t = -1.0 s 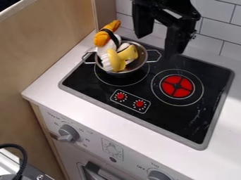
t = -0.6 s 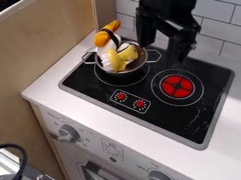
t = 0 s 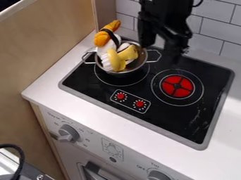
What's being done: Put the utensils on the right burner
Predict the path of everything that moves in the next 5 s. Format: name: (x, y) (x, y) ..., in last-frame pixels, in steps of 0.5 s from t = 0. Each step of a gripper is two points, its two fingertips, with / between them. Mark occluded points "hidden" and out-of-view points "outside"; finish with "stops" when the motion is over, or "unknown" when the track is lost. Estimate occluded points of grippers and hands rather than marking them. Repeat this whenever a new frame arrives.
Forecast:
steel pot with two handles: (121, 59) (121, 59) (121, 59) (121, 59) (121, 59) (123, 59) (122, 62) (118, 61) (118, 56) (125, 50) (137, 47)
plush shrimp sushi: (108, 39) (108, 39) (108, 39) (108, 39) (107, 39) (110, 39) (108, 42) (100, 43) (94, 41) (91, 41) (92, 41)
yellow dish brush: (118, 58) (118, 58) (118, 58) (118, 58) (118, 58) (115, 58) (110, 59) (102, 55) (100, 48) (108, 40) (123, 37)
yellow toy corn: (120, 65) (120, 65) (120, 65) (120, 65) (120, 65) (118, 65) (113, 66) (109, 65) (110, 61) (118, 54) (131, 52)
black robot gripper: (145, 47)/(170, 65) (132, 47)/(153, 68) (129, 53)/(147, 74) (129, 60)/(146, 82) (130, 66)/(146, 86) (128, 68)/(139, 83) (124, 73)/(129, 80) (124, 74)/(127, 80) (129, 72)/(133, 77) (139, 66)/(142, 71) (153, 63)/(157, 69)

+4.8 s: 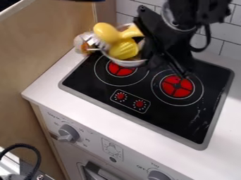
steel pot with two handles: (130, 45) (149, 50) (173, 65) (186, 75) (191, 81) (182, 82) (180, 82) stops
yellow dish brush: (114, 35) (135, 41) (159, 56) (172, 66) (176, 72) (168, 72) stops
yellow toy corn: (123, 50) (142, 55) (166, 71) (178, 79) (182, 84) (172, 84) (169, 84) stops
black robot gripper: (145, 61)/(149, 67) (164, 66)/(169, 72) (189, 77)/(193, 83) (199, 89)/(203, 95) (202, 96)/(206, 102) (191, 96)/(196, 102) (179, 88)/(193, 108) (169, 79)/(192, 113) (164, 68)/(188, 101) (150, 58)/(173, 88) (139, 54)/(160, 85)

